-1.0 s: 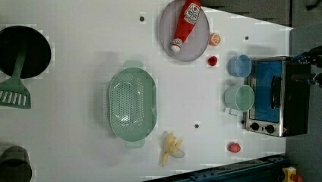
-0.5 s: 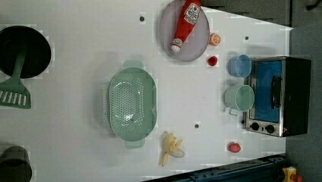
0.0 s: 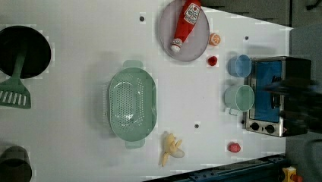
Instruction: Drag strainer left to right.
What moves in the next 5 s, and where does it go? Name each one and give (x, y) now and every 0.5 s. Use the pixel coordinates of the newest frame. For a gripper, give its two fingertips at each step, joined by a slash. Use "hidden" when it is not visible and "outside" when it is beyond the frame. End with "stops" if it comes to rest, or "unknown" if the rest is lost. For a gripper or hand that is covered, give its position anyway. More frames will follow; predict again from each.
green oval strainer: (132, 104) (132, 104) (132, 104) (132, 104) (132, 104) (141, 101) (153, 98) (173, 97) (187, 95) (201, 93) (212, 93)
black two-finger gripper: (263, 88)/(280, 115) (173, 103)/(192, 126) (146, 92)/(157, 118) (136, 85)/(141, 110) (137, 91)/(141, 115) (147, 90)/(151, 113) (160, 87)/(162, 110) (174, 86)/(176, 108) (189, 85)/(190, 106) (203, 84)/(204, 104) (213, 84)/(214, 104)

